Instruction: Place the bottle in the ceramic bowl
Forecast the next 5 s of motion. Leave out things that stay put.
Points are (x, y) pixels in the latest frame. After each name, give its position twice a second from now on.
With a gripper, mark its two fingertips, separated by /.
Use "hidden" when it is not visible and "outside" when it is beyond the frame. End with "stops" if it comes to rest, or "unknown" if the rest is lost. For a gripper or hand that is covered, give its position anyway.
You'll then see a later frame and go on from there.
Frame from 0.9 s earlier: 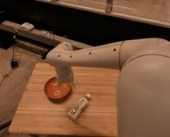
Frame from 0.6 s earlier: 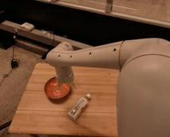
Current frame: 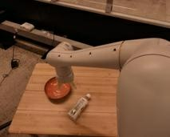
robot's right gripper: (60, 92)/(76, 90) (60, 92)/(76, 90) (60, 92)/(76, 90) (60, 92)/(76, 90) (65, 95)/(81, 95) (69, 100)/(84, 101) (72, 103)/(87, 105) (72, 105)/(87, 107) (73, 106)/(88, 108) (74, 107)/(87, 109) (80, 106)/(83, 106)

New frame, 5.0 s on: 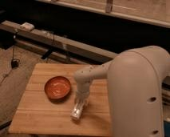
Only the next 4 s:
white labeled plastic bottle: (79, 107) (79, 96) (70, 88) (64, 84) (60, 83) (58, 83) (58, 84) stops
robot's right gripper: (80, 106)/(83, 106) (80, 95)/(82, 96) (71, 88)/(72, 88) (63, 80)/(64, 80) (56, 82)/(64, 80) (50, 84)/(66, 79) stops

